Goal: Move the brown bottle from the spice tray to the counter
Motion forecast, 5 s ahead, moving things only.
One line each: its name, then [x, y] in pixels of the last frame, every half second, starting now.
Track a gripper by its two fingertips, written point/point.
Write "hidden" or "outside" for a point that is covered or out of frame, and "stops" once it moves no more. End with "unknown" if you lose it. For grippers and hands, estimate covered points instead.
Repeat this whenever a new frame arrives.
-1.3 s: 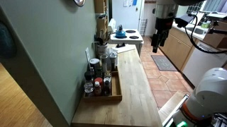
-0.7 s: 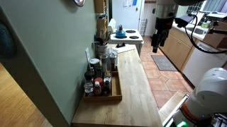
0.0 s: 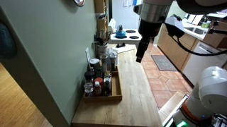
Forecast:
gripper: [142, 51]/[138, 61] [126, 60]/[121, 72] [121, 60]/[116, 72] [110, 68]/[104, 80] [107, 72]/[100, 83] [104, 74]/[95, 84] [102, 76]/[93, 86] [101, 78]/[93, 87] [98, 80]/[94, 86] [98, 82]/[94, 86] [98, 83]/[95, 86]

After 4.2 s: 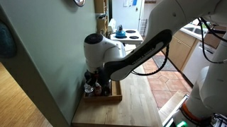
brown bottle with white cap: [98, 90] [98, 88] [99, 86] [100, 76] [108, 60] [120, 56] [125, 58] [124, 57] [122, 56] [123, 58] [124, 61]
gripper: [98, 81]/[94, 85] [99, 82]/[95, 87] [99, 81]/[95, 84] [100, 66]/[96, 68] [109, 50]/[105, 52] [123, 49]/[119, 50] [128, 50]/[124, 51] [124, 49]/[121, 50] [124, 50]/[120, 50] [125, 52]/[122, 53] [126, 55]/[123, 56]

